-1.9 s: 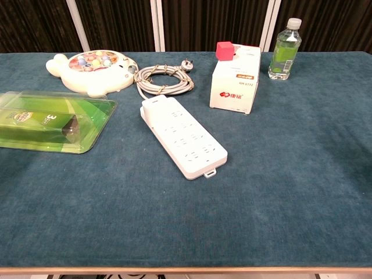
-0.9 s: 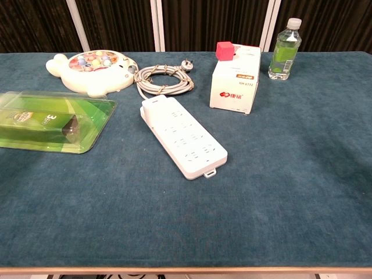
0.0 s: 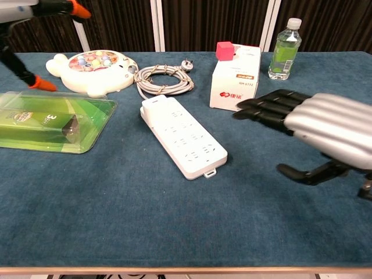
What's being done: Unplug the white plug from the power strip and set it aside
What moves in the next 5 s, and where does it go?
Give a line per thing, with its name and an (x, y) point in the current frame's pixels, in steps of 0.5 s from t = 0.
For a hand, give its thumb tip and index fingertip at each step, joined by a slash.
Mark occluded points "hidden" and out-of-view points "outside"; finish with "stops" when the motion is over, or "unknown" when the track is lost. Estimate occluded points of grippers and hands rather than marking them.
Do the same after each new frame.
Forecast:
left robot hand: (56, 90)/(91, 16) (95, 99)/(132, 37) (114, 110)/(153, 53) (123, 121)/(163, 70) (135, 128)/(176, 87) (139, 134)/(174, 105) (143, 132)/(169, 109) (150, 128)/(170, 111) stops
right robot hand: (277, 167)/(233, 115) (242, 178)/(201, 141) (219, 180)/(180, 153) (212, 178)/(174, 159) (212, 180)/(174, 163) (215, 179)/(176, 162) (217, 179)/(178, 160) (221, 178)/(181, 159) (222, 177)/(183, 158) stops

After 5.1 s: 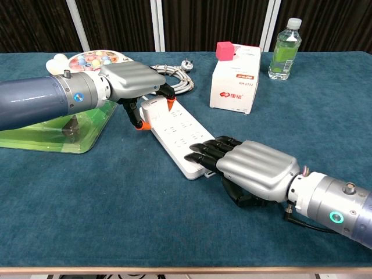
white plug adapter: (155, 111) (158, 107) (159, 103) (164, 99) (169, 96) (169, 96) (171, 88) (156, 82) (132, 76) (101, 76) (67, 100)
white power strip: (183, 138) (183, 135) (183, 132) (184, 129) (185, 128) (185, 128) (183, 137) stops
left robot hand: (151, 127)/(170, 110) (152, 124)/(171, 106) (153, 119)/(173, 100) (157, 114)/(177, 93) (167, 108)/(182, 88) (173, 105)/(182, 87) (176, 96)/(184, 80) (162, 91)/(170, 74) (139, 84)/(146, 70) (108, 85)/(115, 70) (76, 98)/(95, 66)
right robot hand: (223, 177)/(184, 157) (221, 178)/(184, 156) (220, 180)/(182, 157) (219, 181)/(181, 157) (217, 182)/(179, 158) (215, 183)/(177, 160) (213, 189)/(174, 166) (213, 189)/(174, 167) (216, 168)/(177, 145) (230, 144)/(192, 115) (248, 128)/(213, 96)

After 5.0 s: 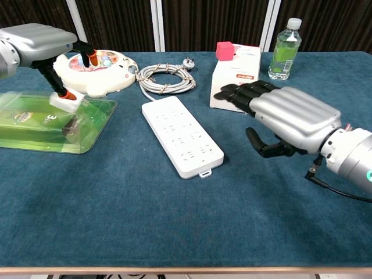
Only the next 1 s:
white plug adapter: (67, 100) (51, 102) (51, 102)
left robot hand: (76, 98)/(95, 66) (51, 101)/(71, 51) outside
right robot hand: (248, 128)/(213, 96) (292, 117)/(269, 66) outside

